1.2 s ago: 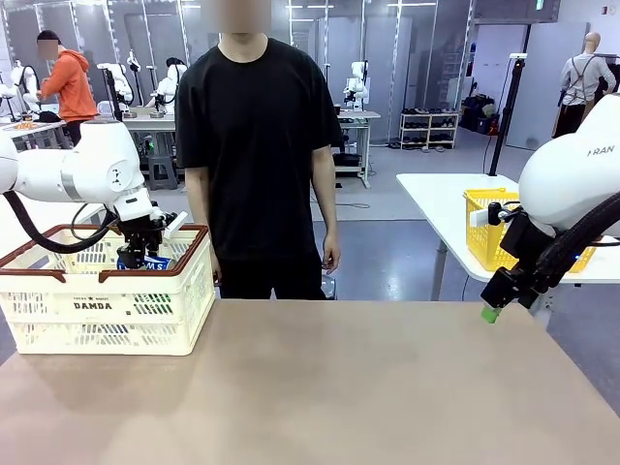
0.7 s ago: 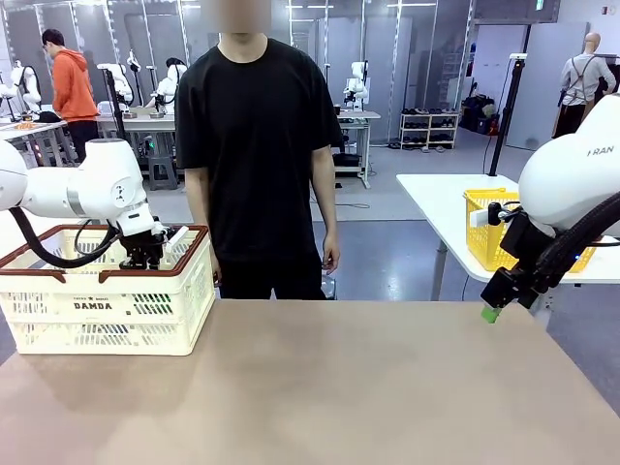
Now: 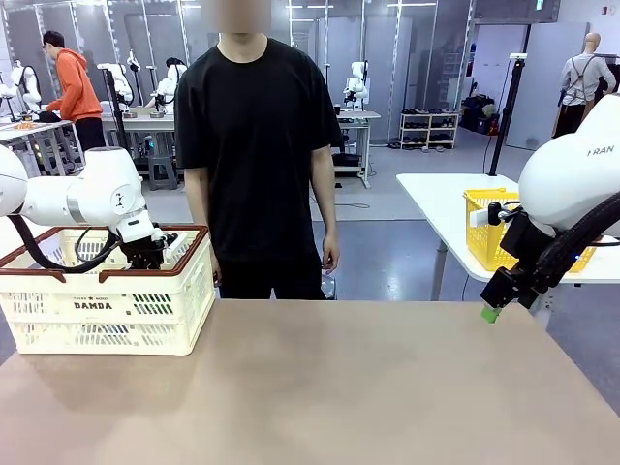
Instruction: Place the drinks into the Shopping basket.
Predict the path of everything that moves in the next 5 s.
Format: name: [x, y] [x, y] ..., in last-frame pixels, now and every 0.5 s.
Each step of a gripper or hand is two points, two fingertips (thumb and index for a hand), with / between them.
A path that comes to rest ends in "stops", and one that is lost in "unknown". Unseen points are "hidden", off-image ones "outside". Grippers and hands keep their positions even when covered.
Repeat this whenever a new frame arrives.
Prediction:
blue drink can: [148, 295] [144, 301] [138, 309] [135, 313] [133, 316] stops
robot's left gripper: [147, 298]/[158, 286] [140, 305]/[153, 292] [135, 313]/[148, 301] [133, 316]/[147, 304] [133, 322]/[148, 310] [131, 328]/[147, 316] [126, 324]/[150, 305] [120, 305]/[145, 285] [117, 296]/[142, 276] stops

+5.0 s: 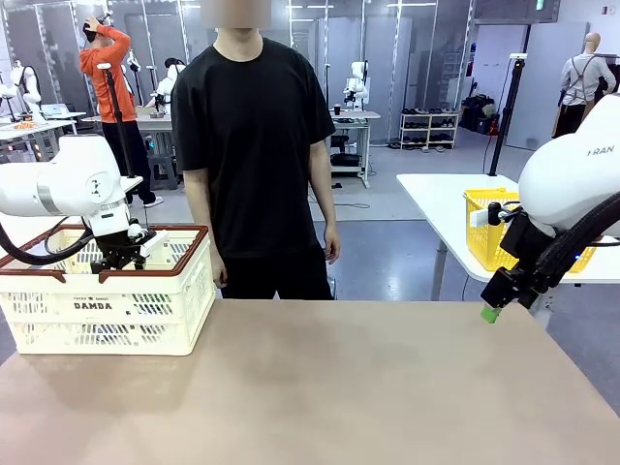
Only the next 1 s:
hand on the left: [226, 282]/[221, 287] [236, 282]/[231, 287] [250, 277]/[243, 281]
hand on the right: [326, 257]/[329, 264] [335, 253]/[337, 261] [344, 249]/[345, 257]
robot's left gripper: [117, 299]/[143, 279] [117, 292]/[142, 272] [101, 266]/[127, 245]

